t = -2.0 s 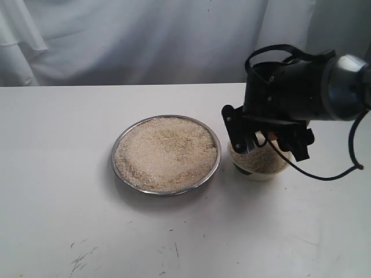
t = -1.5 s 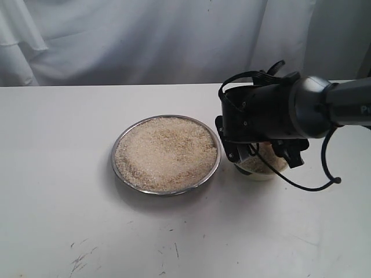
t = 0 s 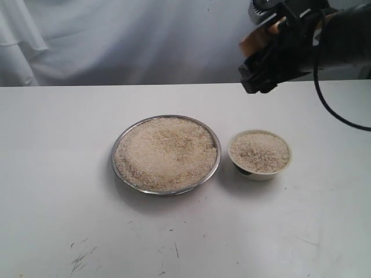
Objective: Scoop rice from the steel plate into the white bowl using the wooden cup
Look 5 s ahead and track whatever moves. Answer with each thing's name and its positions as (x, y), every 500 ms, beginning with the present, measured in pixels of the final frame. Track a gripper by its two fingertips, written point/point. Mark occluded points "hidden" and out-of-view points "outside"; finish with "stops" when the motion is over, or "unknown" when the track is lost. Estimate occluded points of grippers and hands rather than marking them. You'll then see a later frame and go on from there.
wooden cup: (264, 39) (267, 74) (272, 116) (258, 151) (255, 165) (247, 188) (239, 196) (234, 191) (230, 184) (228, 183) (226, 187)
robot's right gripper: (246, 70)/(281, 44) (247, 99)/(283, 74) (255, 132)/(291, 109) (234, 172)/(263, 141) (218, 194)/(242, 159) (226, 212)/(244, 178) (215, 224)/(228, 187) (212, 213)/(223, 176) (210, 214)/(218, 176) (208, 221)/(214, 185) (207, 217)/(214, 182)

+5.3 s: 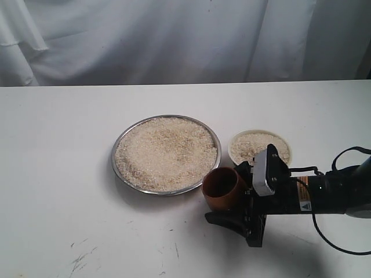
robot's right gripper: (207, 216)/(215, 182) (207, 216)/(215, 182) (207, 211)/(216, 178) (206, 206)/(217, 173) (203, 192)/(216, 160) (218, 94)/(223, 89) (244, 48)/(244, 48) (246, 43)/(246, 43) (267, 31)/(267, 31) outside outside

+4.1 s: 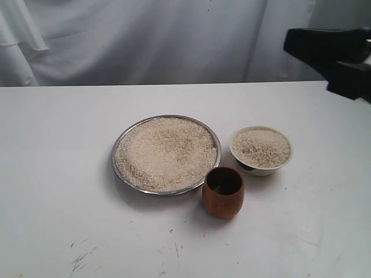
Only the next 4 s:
robot's right gripper: (290, 32)/(290, 32) outside outside outside outside outside stops

